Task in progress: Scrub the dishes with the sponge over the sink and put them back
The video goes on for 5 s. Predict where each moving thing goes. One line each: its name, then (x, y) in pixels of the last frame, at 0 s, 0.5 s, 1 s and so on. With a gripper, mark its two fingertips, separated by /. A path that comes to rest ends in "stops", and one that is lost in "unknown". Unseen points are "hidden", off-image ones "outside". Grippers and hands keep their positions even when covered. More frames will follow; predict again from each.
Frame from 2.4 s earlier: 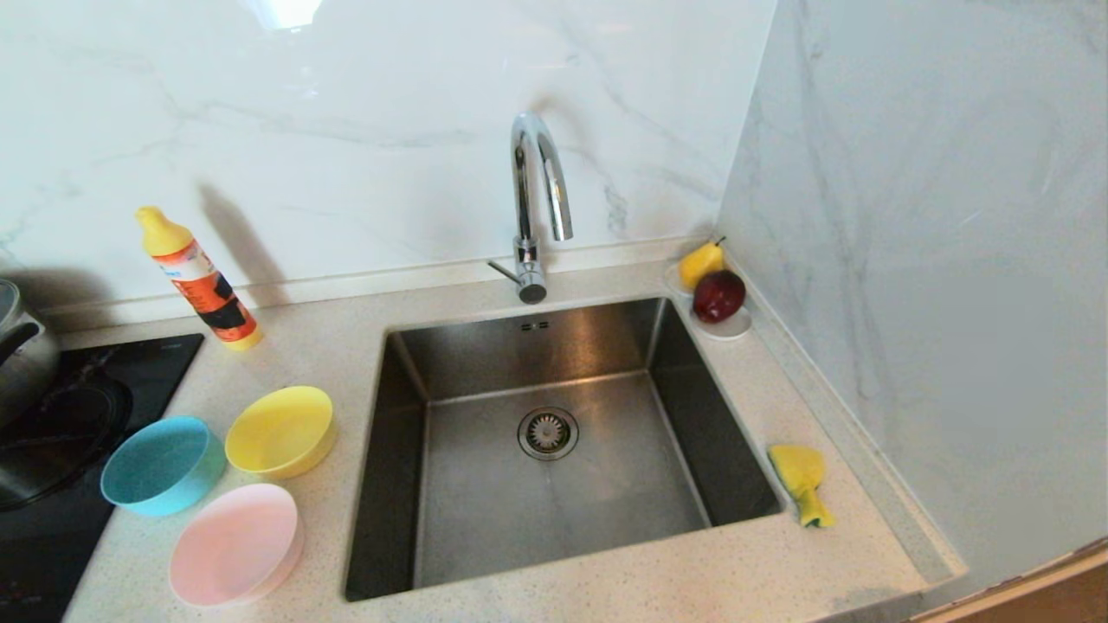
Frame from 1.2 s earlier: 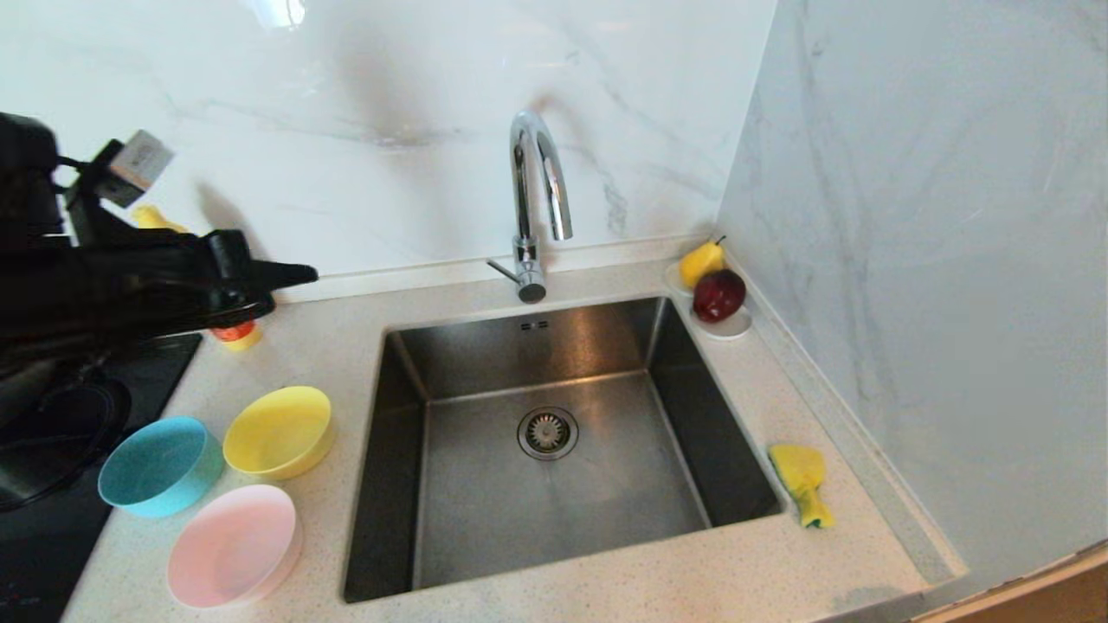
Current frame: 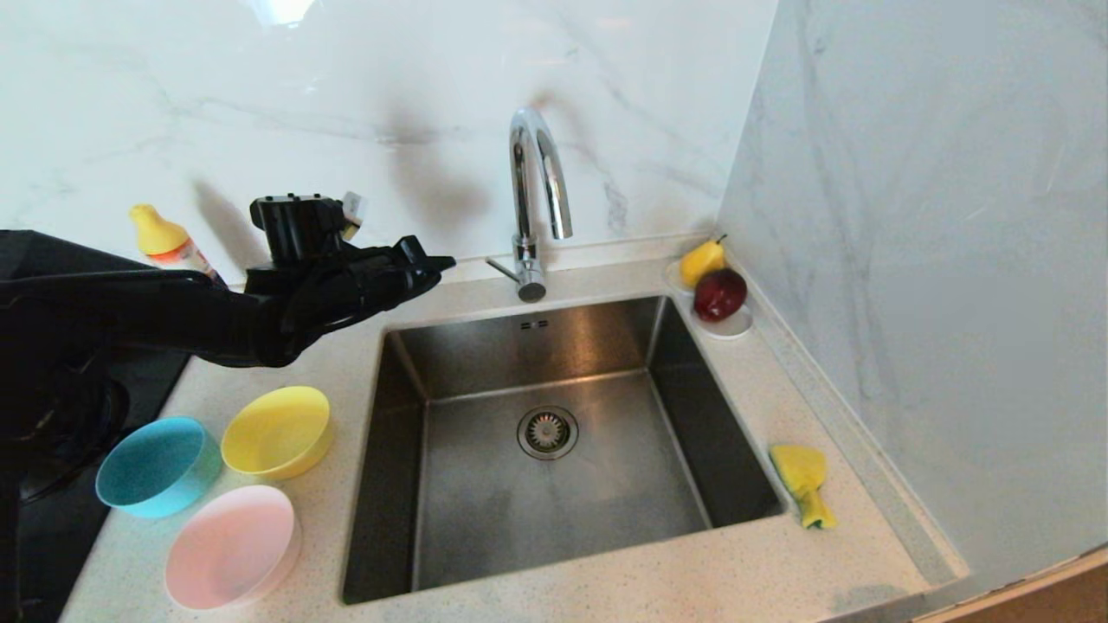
robot's left gripper: (448, 262)/(449, 261) (467, 260)/(467, 260) (481, 263)/(481, 263) (482, 260)/(482, 260) (486, 263)/(486, 262) (486, 259)/(487, 259) (469, 238)/(469, 238) (470, 238)/(470, 238) (474, 247)/(475, 247) stops

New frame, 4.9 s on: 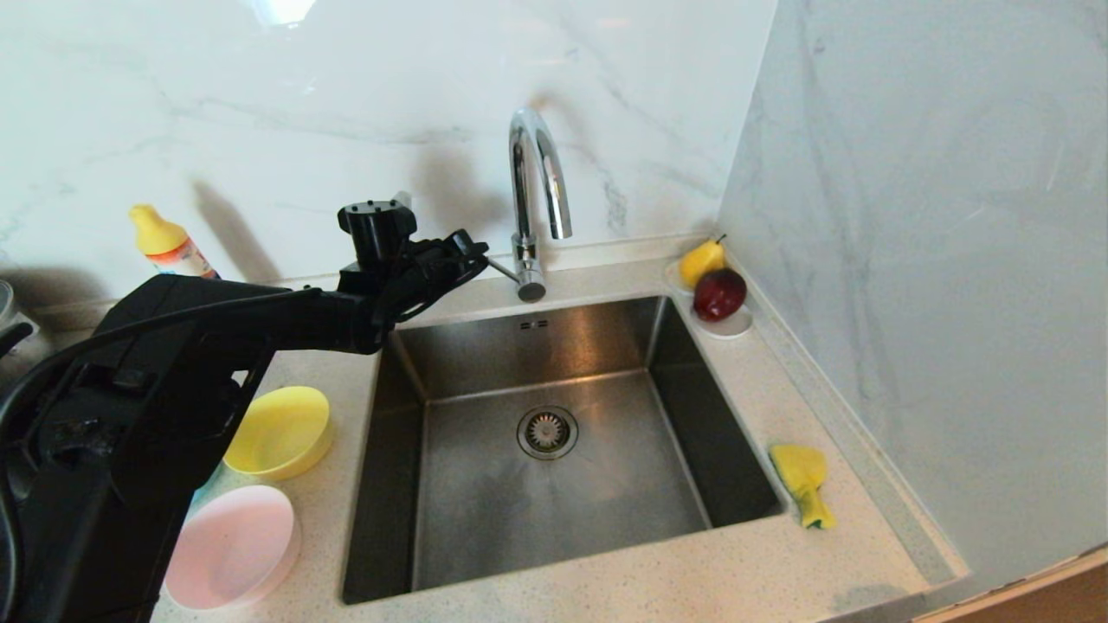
robot's left gripper: (480, 246)/(481, 246) (484, 248)/(485, 248) (491, 254)/(491, 254) (494, 262)/(495, 262) (489, 269)/(490, 268) (420, 201)/(421, 201) (258, 134)/(259, 133) outside outside outside outside

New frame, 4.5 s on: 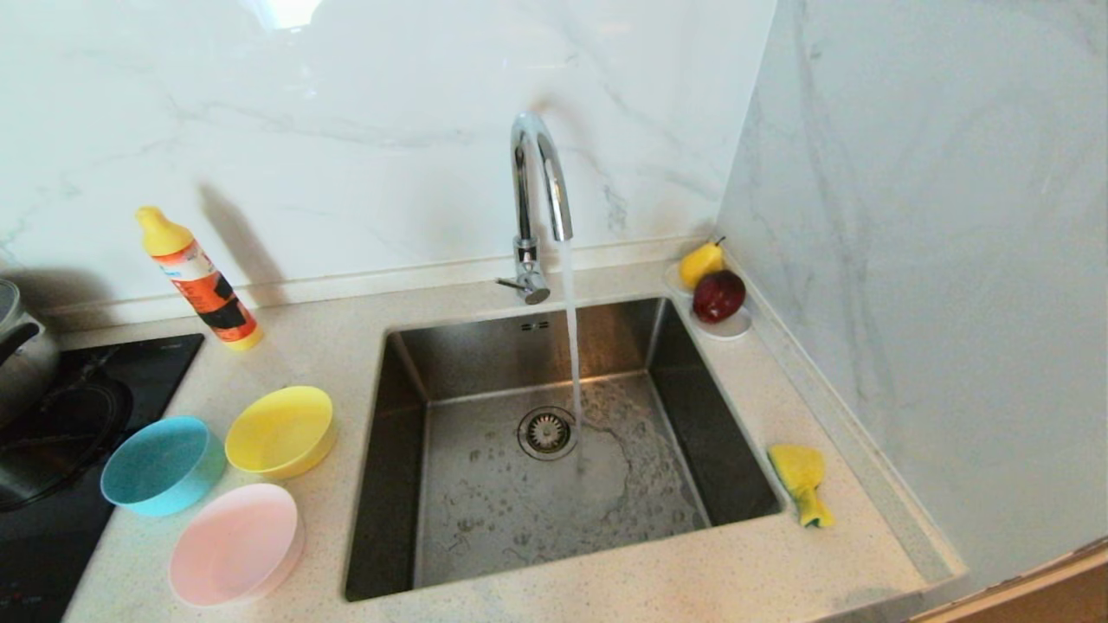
robot's right gripper: outside outside outside outside outside outside outside (986, 425)/(988, 425) (902, 428)/(903, 428) (874, 459)/(875, 458) (842, 503)/(888, 488)

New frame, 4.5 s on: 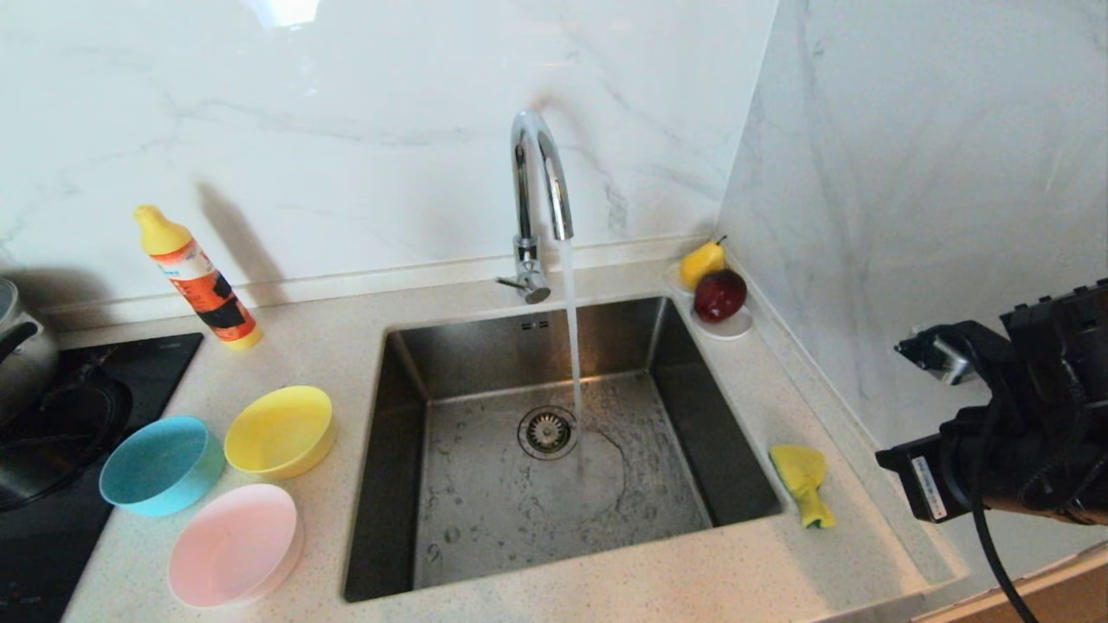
robot's right gripper: (873, 461)/(875, 461) (840, 507)/(889, 491) (808, 536)/(879, 510) (788, 543)/(866, 515) (780, 553)/(859, 525) (771, 553)/(849, 527) (768, 537)/(845, 515) (761, 514)/(838, 497) (762, 510)/(839, 495) (777, 498)/(821, 490) (797, 488)/(799, 488)

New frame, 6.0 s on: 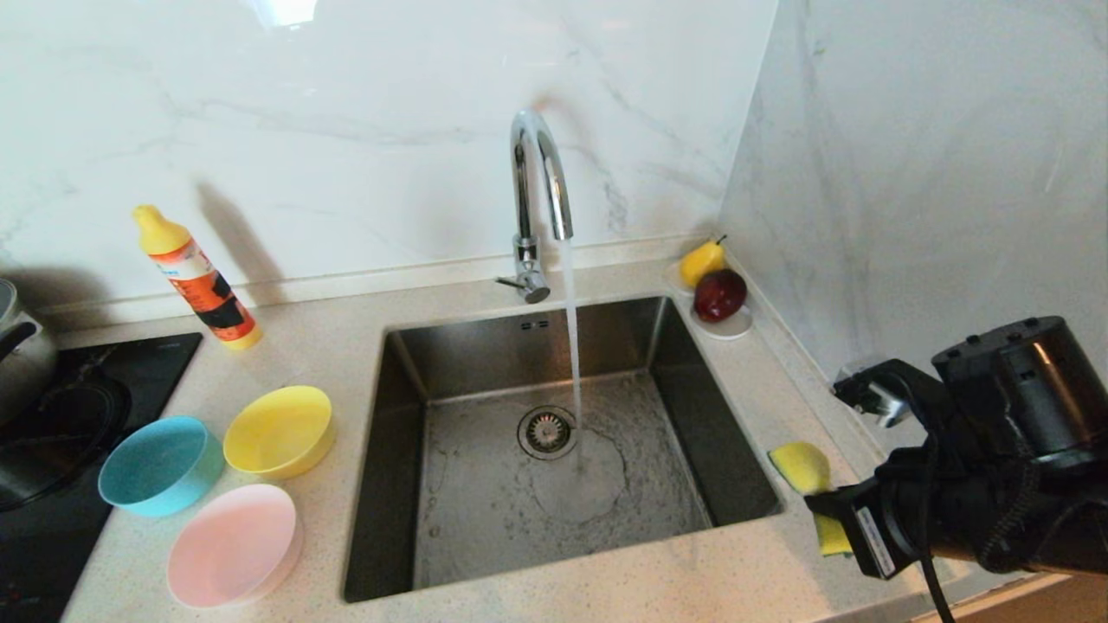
yellow and green sponge: (819, 497) (872, 537) (870, 535) (854, 523) (839, 512) (830, 509) (824, 507) stops
robot's left gripper: outside outside outside outside outside outside (10, 386)/(12, 386) (16, 478)/(55, 456) (26, 538)/(104, 486) (31, 561)/(119, 495) (43, 576)/(132, 503)
robot's right gripper: (806, 509)/(808, 508) (853, 553)/(854, 551) (867, 544)/(869, 542) (840, 545)/(842, 543) (823, 522)/(825, 520) (819, 514)/(821, 513) (808, 518)/(809, 516) stops

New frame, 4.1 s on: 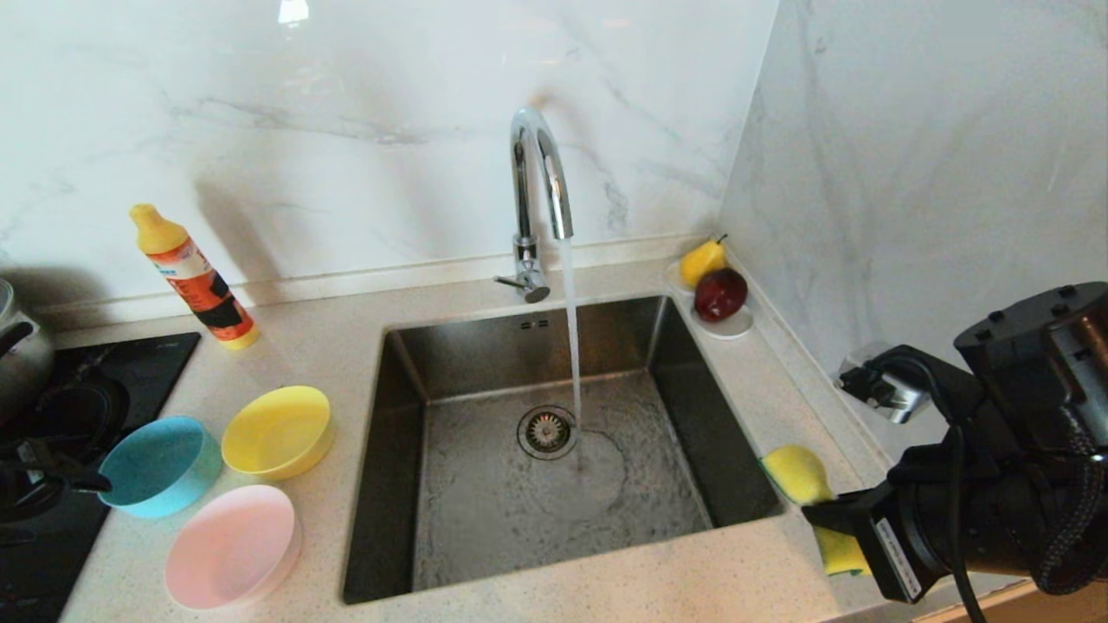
blue bowl: (163, 466) (161, 466) (159, 467) (155, 469) (145, 479) (134, 489) (126, 497) (127, 497) (130, 495) (143, 482) (90, 415)
robot's left gripper: (25, 540)/(105, 486) (32, 562)/(121, 495) (44, 577)/(133, 503) (53, 573)/(128, 511) (85, 532)/(87, 531) (65, 520)/(66, 520) (63, 548)/(92, 522) (72, 561)/(136, 500) (97, 554)/(136, 517) (114, 528)/(116, 526) (56, 460)/(58, 459)

